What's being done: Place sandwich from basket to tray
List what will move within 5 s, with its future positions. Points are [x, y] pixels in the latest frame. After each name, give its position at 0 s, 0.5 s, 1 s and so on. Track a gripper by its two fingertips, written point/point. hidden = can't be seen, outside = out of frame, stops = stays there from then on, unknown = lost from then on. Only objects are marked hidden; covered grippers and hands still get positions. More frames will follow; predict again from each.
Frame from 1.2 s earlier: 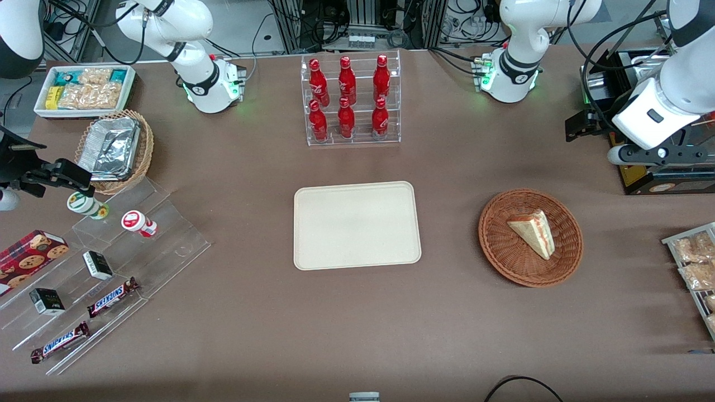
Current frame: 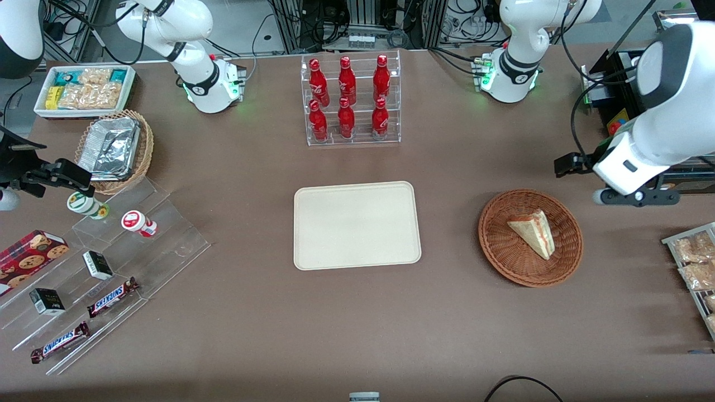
triangular sandwich: [535, 232] [535, 232] [535, 232] [535, 232] [535, 232] [535, 232] [535, 232] [539, 231] [533, 227] [488, 221] [428, 221]
gripper: [559, 174]/[600, 174] [543, 196]/[581, 196] [536, 214]/[570, 211] [534, 225]/[563, 211] [531, 229]/[557, 212] [529, 230]/[555, 213] [524, 231]/[548, 214] [530, 226]/[541, 218] [543, 217]/[548, 214] [487, 206]/[493, 204] [422, 200]/[427, 200]

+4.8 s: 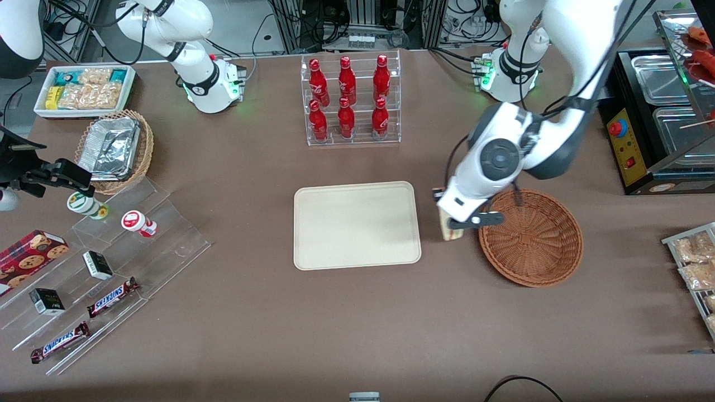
triangular sandwich: [451, 219] [393, 223] [371, 226] stops
gripper: [452, 201]/[457, 200] [390, 206]/[396, 205] [369, 212]/[374, 211] [364, 212]/[368, 212] [365, 214]/[369, 213] [357, 217]/[375, 213] [350, 212]/[381, 204] [361, 202]/[396, 196] [409, 192]/[446, 185] [470, 191]/[510, 186] [522, 182]/[563, 180]

